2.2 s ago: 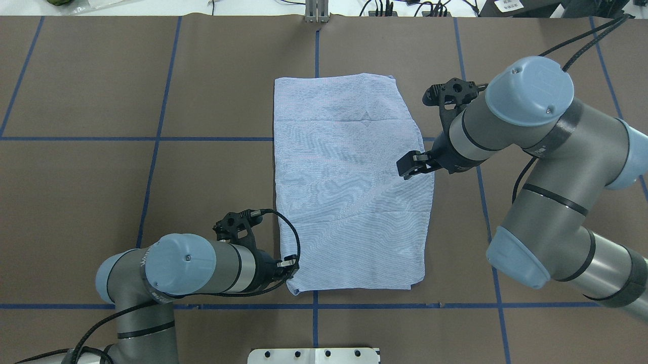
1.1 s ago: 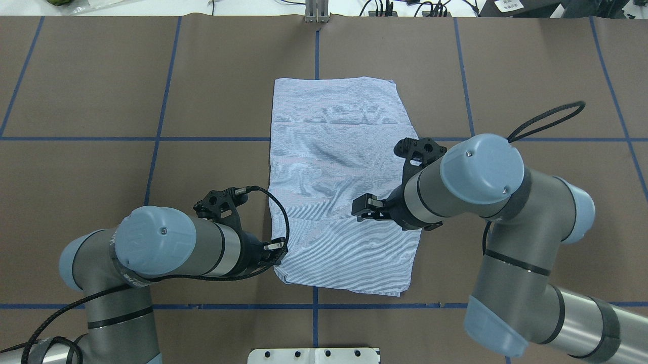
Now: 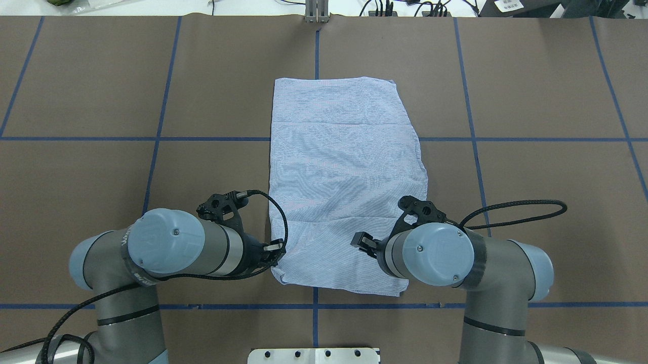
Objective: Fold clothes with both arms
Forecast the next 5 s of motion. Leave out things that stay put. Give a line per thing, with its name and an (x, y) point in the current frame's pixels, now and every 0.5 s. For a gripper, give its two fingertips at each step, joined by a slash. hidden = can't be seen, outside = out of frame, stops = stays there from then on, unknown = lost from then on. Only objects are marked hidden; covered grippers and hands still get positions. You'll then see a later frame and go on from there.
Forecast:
robot's right gripper: (363, 247)/(399, 266) (372, 264)/(409, 283) (373, 261)/(411, 279) (374, 261)/(411, 279) (369, 266)/(406, 284) (365, 269)/(401, 288) (368, 270)/(404, 289) (372, 271)/(408, 290) (374, 272)/(409, 290) (377, 275)/(401, 288) (382, 280)/(390, 284)

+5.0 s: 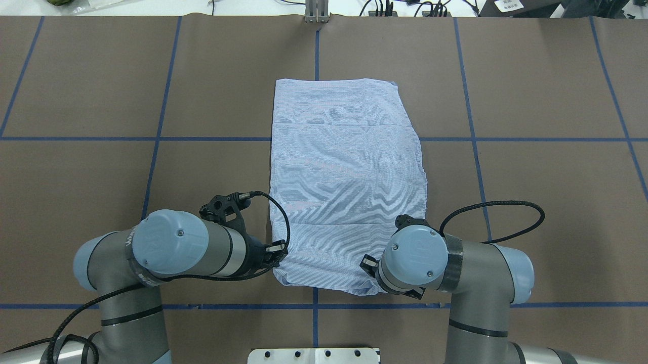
light blue striped shirt: (346, 188) (346, 190) (341, 201) (337, 211) (333, 239) (325, 256) (319, 259) (313, 259) (312, 248) (315, 235) (316, 231)
robot's left gripper: (276, 261)/(276, 261) (276, 261)/(277, 261) (279, 262)/(280, 262) (281, 276)/(281, 276) (272, 316)/(273, 316) (260, 338)/(260, 338) (255, 354)/(256, 354) (249, 355)/(250, 355) (248, 314)/(248, 314) (243, 256)/(243, 256) (246, 227)/(246, 227)
robot's right gripper: (381, 279)/(391, 285) (383, 279)/(384, 280) (380, 277)/(381, 277) (377, 286)/(379, 287) (382, 321)/(384, 322) (386, 324)/(387, 325) (385, 337)/(387, 338) (382, 313)/(384, 314) (373, 264)/(375, 265) (373, 230)/(375, 231) (361, 207)/(362, 207)

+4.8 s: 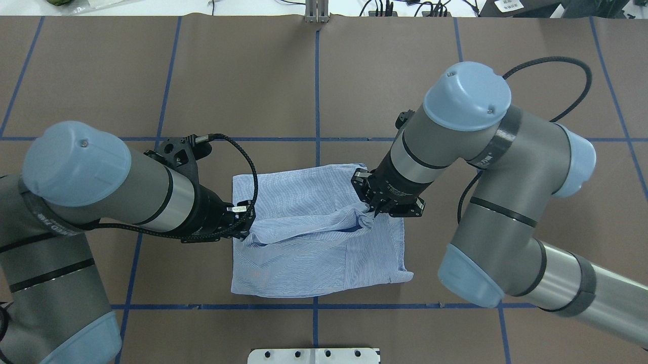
light blue striped shirt: (317, 232) (314, 231) (312, 228) (312, 223) (312, 221) (313, 219) (312, 217) stops
robot's left gripper: (246, 234)/(246, 234) (244, 217)/(244, 217) (242, 201)/(243, 201) (243, 190)/(243, 190) (241, 186)/(241, 186) (239, 185)/(240, 185) (229, 179)/(242, 173) (193, 156)/(229, 139) (177, 144)/(214, 129) (174, 142)/(211, 127) (171, 139)/(208, 123)
robot's right gripper: (370, 214)/(371, 215) (349, 197)/(351, 198) (343, 180)/(344, 181) (340, 171)/(341, 172) (343, 170)/(345, 171) (345, 168)/(346, 168) (335, 149)/(356, 159) (311, 146)/(349, 162) (298, 174)/(337, 177) (313, 152)/(349, 149) (330, 129)/(364, 127)

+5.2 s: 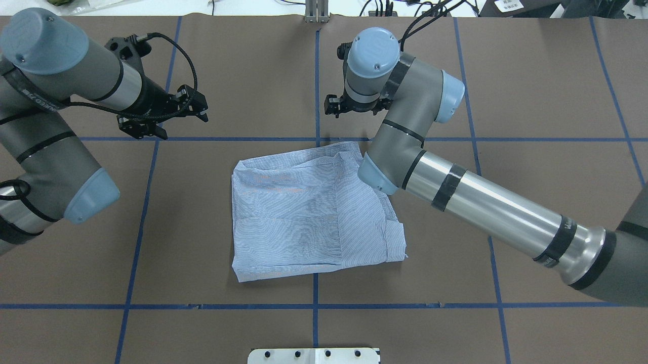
robot's left gripper: (167, 134)/(204, 118) (121, 89)/(160, 81) (16, 66)/(58, 72) outside outside outside outside outside outside stops
robot's right gripper: (339, 114)/(374, 111) (412, 60)/(448, 55) (539, 28)/(579, 16) outside outside outside outside outside outside outside outside

